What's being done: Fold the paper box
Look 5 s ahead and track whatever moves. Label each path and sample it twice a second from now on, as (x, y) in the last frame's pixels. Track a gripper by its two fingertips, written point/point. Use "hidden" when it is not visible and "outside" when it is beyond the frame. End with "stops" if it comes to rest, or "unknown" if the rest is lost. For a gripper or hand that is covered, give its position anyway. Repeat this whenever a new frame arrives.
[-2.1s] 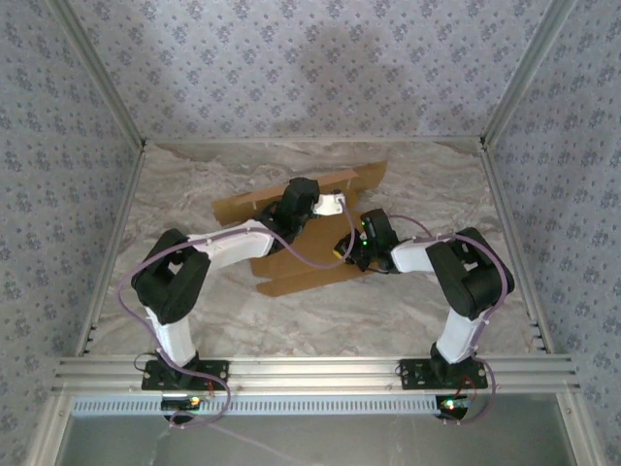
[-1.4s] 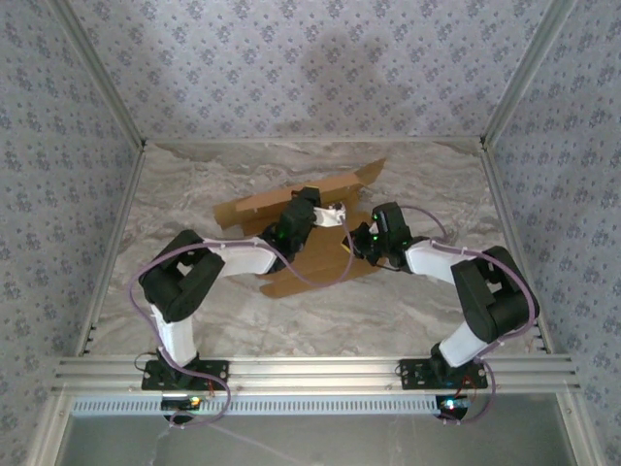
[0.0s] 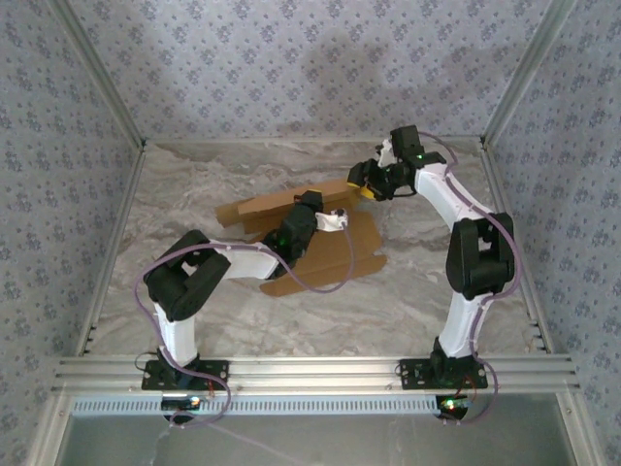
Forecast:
robot's right gripper: (348, 182)/(360, 191) (350, 181)/(359, 189) (369, 132)/(386, 138) (362, 157)/(377, 163) (361, 175)/(374, 180) (363, 177)/(374, 184) (365, 174)/(370, 184) (364, 172)/(369, 183) (359, 170)/(362, 182) (397, 162)/(407, 168) (408, 167)/(417, 166)

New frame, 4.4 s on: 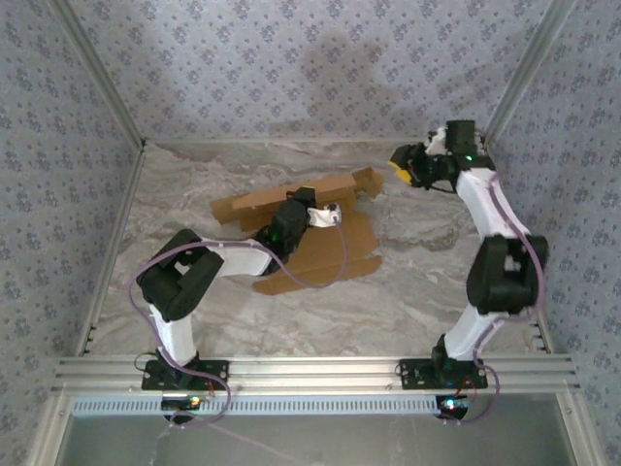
brown cardboard box blank: (305, 230) (303, 230) (301, 231) (300, 231) (300, 231) (300, 231) (299, 231) (299, 229) (306, 232) (304, 238) (305, 243)
robot's left gripper: (311, 189)/(311, 189) (311, 190)/(311, 190) (310, 192)/(310, 192) (310, 190)/(310, 190) (310, 190)/(310, 190) (310, 190)/(310, 190) (308, 189)/(308, 189) (308, 187)/(308, 187) (315, 191)/(315, 191) (314, 202)/(314, 202) (317, 213)/(317, 213)
robot's right gripper: (388, 162)/(395, 172) (406, 173)/(416, 172) (386, 181)/(390, 180) (366, 198)/(370, 196) (370, 193)/(373, 188) (379, 179)/(384, 172) (362, 194)/(365, 183) (363, 204)/(366, 194) (370, 192)/(379, 183) (392, 172)/(404, 173) (400, 197)/(413, 200)

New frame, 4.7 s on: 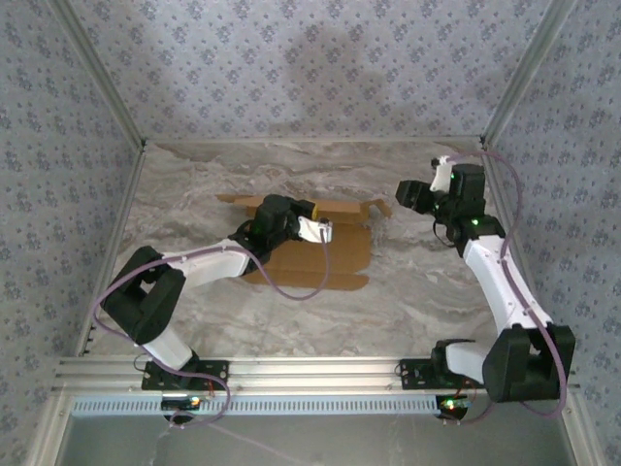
brown cardboard box blank: (304, 241) (306, 245) (311, 249) (318, 250) (317, 253) stops
robot's left gripper: (315, 207)/(315, 207) (316, 212)/(316, 212) (329, 205)/(329, 205) (333, 209)/(333, 209) stops
robot's right gripper: (399, 187)/(416, 190) (398, 205)/(411, 208) (396, 224)/(408, 229) (416, 207)/(427, 219) (382, 211)/(391, 220) (379, 221)/(388, 231) (370, 231)/(383, 231) (361, 235)/(374, 228) (364, 228)/(375, 222) (368, 222)/(372, 220) (373, 217)/(375, 216)

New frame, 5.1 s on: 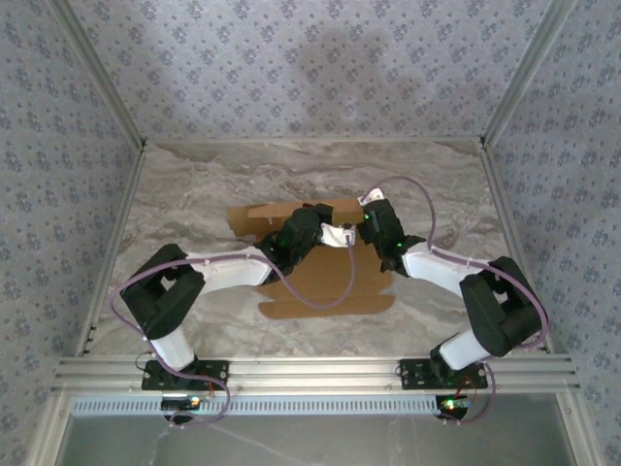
brown cardboard box blank: (314, 256) (313, 261) (312, 264) (311, 266) (310, 267) stops
robot's left gripper: (332, 209)/(332, 209) (329, 211)/(329, 211) (328, 213)/(328, 213) (327, 216)/(327, 216) (326, 219)/(326, 219) (324, 217)/(324, 217) stops
robot's right gripper: (372, 216)/(375, 215) (359, 224)/(370, 218) (358, 230)/(370, 223) (356, 232)/(369, 225) (358, 232)/(368, 227) (360, 224)/(364, 223) (357, 221)/(360, 220) (358, 218)/(360, 218) (348, 220)/(364, 216) (346, 227)/(371, 219) (349, 229)/(375, 219)

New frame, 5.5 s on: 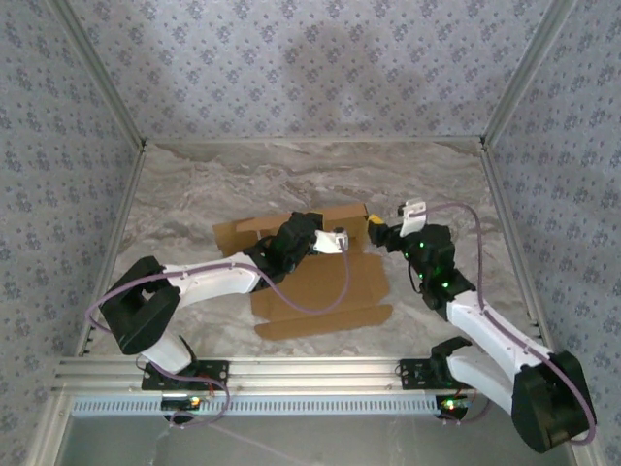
robot's left gripper: (321, 218)/(321, 218) (325, 223)/(325, 223) (326, 223)/(326, 223) (326, 224)/(326, 224) (326, 223)/(326, 223) (327, 221)/(327, 235) (310, 208)/(317, 232) (236, 192)/(258, 203) (207, 206)/(232, 210) (203, 212)/(228, 214) (198, 214)/(222, 215)
robot's right gripper: (372, 216)/(399, 209) (407, 203)/(408, 203) (371, 220)/(382, 224) (369, 221)/(376, 223) (371, 219)/(386, 223) (381, 223)/(402, 225) (374, 220)/(394, 216) (334, 244)/(345, 221) (330, 216)/(349, 213) (365, 221)/(389, 216) (361, 239)/(378, 229)

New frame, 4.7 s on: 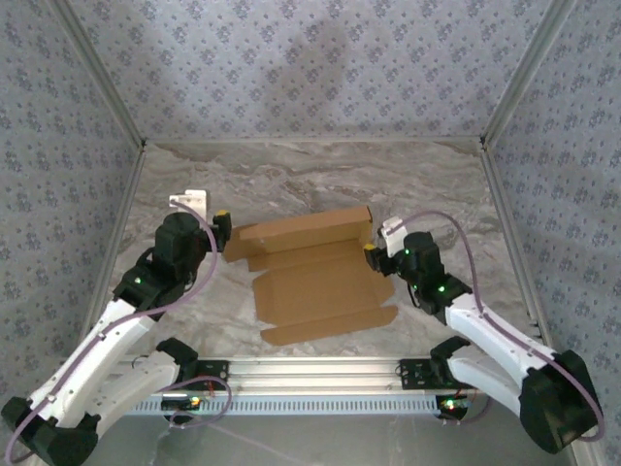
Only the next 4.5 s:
brown cardboard box blank: (313, 273) (313, 273) (318, 275) (324, 279) (331, 275) (341, 263) (342, 259) (341, 258) (338, 258) (335, 259)
robot's left gripper: (198, 212)/(222, 213) (198, 214)/(222, 214) (199, 213)/(223, 214) (199, 214)/(223, 215) (207, 207)/(229, 207) (244, 215)/(261, 209) (265, 228)/(280, 217) (253, 217)/(271, 210) (264, 224)/(280, 217) (271, 214)/(283, 207)
robot's right gripper: (367, 245)/(385, 236) (360, 231)/(374, 223) (358, 223)/(365, 219) (359, 221)/(361, 220) (384, 200)/(387, 199) (397, 201)/(400, 200) (398, 199)/(401, 198) (397, 199)/(400, 198) (396, 199)/(399, 198) (391, 201)/(393, 200)

